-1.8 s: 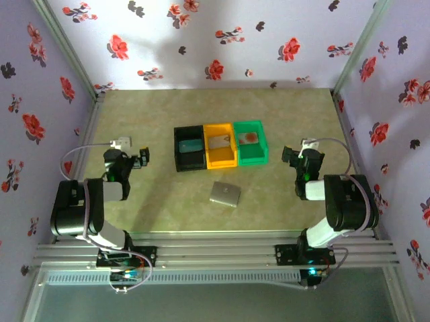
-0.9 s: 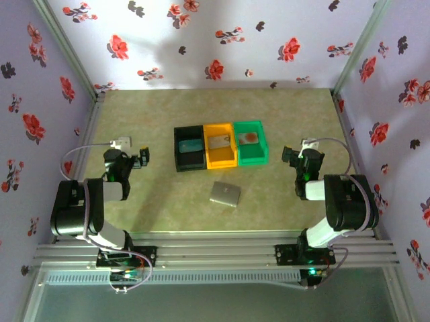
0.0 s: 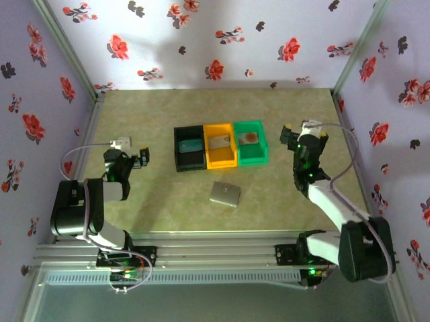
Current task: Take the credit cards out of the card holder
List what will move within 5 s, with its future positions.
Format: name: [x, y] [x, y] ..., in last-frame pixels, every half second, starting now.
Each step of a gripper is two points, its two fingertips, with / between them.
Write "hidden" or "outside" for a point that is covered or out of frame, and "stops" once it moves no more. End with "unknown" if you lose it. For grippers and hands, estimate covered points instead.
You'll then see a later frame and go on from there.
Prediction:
robot's left gripper: [120, 148]/[143, 147] [111, 140]/[135, 136] [120, 129]/[141, 120] [161, 172]/[182, 165] [167, 184]/[188, 178] [170, 187]/[191, 181] [177, 193]/[199, 189] [190, 194]/[211, 191] [194, 196]/[213, 193] stops
robot's right gripper: [291, 127]/[316, 132] [271, 120]/[294, 125] [236, 165]/[256, 160] [225, 188]/[240, 181] [222, 192]/[233, 187] [225, 190]/[231, 187] [226, 188]/[227, 188] [224, 192]/[224, 192] stops

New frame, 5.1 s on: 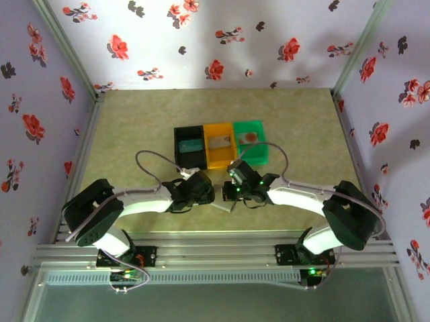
grey card holder: [222, 198] [222, 198] [222, 199] [226, 200] [231, 196] [232, 194] [232, 194] [239, 191] [244, 191] stops
robot's left gripper: [195, 196]/[211, 194] [195, 197]/[211, 195] [195, 196]/[211, 195] [196, 195]/[214, 195] [197, 171]/[219, 171] [183, 162]/[205, 161] [186, 170]/[206, 170] [195, 180]/[214, 182] [203, 188]/[222, 191] [204, 191]/[224, 193] [214, 186]/[232, 185]
robot's right gripper: [225, 193]/[225, 193] [225, 192]/[226, 192] [228, 188]/[229, 188] [234, 185]/[234, 186] [239, 182]/[240, 182] [240, 179]/[241, 179] [236, 178]/[237, 179] [254, 174]/[254, 174] [267, 189]/[268, 189] [265, 194]/[272, 200] [261, 183]/[264, 185]

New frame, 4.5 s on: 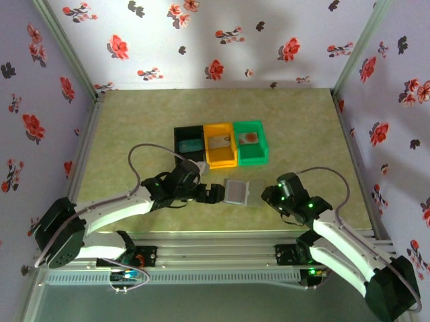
robot's left gripper: [204, 191]/[224, 193] [213, 186]/[232, 185] [222, 189]/[238, 185] [224, 189]/[239, 185] [226, 191]/[240, 187] [228, 192]/[240, 188] [229, 193]/[242, 190] [230, 194]/[240, 191] stops
robot's right gripper: [265, 194]/[272, 200] [261, 183]/[264, 185] [254, 184]/[255, 184] [256, 190]/[257, 191] [255, 191]/[255, 192] stops

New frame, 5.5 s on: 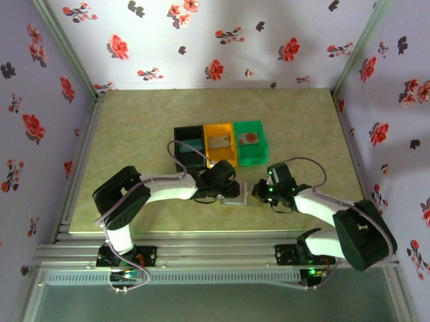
robot's left gripper: [226, 192]/[236, 191] [225, 192]/[235, 192] [224, 192]/[233, 192] [225, 191]/[233, 191] [225, 191]/[234, 191] [227, 192]/[235, 192] [231, 191]/[239, 191] [232, 192]/[239, 191] [234, 189]/[242, 189] [242, 188]/[249, 187] [248, 186]/[255, 185]

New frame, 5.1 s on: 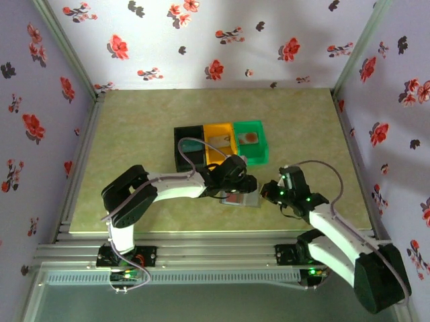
robot's left gripper: [248, 186]/[255, 185] [230, 182]/[240, 181] [227, 184]/[237, 183] [228, 188]/[239, 188] [227, 189]/[238, 189] [227, 190]/[238, 190] [226, 192]/[237, 192] [228, 192]/[238, 192] [229, 192]/[240, 192] stops

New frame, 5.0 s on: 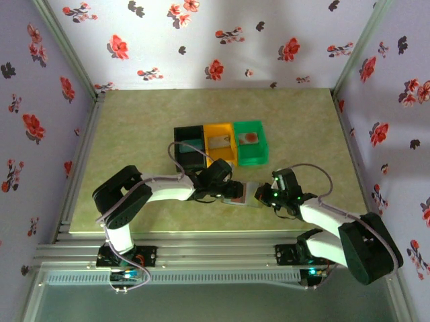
robot's left gripper: [232, 192]/[242, 192] [239, 193]/[249, 193] [246, 189]/[255, 189] [249, 189]/[259, 190] [242, 189]/[254, 188] [241, 189]/[252, 187] [238, 191]/[246, 189] [244, 191]/[251, 189] [245, 193]/[251, 191] [245, 193]/[250, 192] [243, 191]/[247, 191]
robot's right gripper: [256, 194]/[256, 195] [256, 194]/[256, 195] [260, 196]/[260, 196] [266, 196]/[266, 196] [261, 192]/[264, 194] [258, 189]/[259, 189] [257, 190]/[258, 190] [258, 191]/[258, 191] [258, 193]/[258, 193] stops

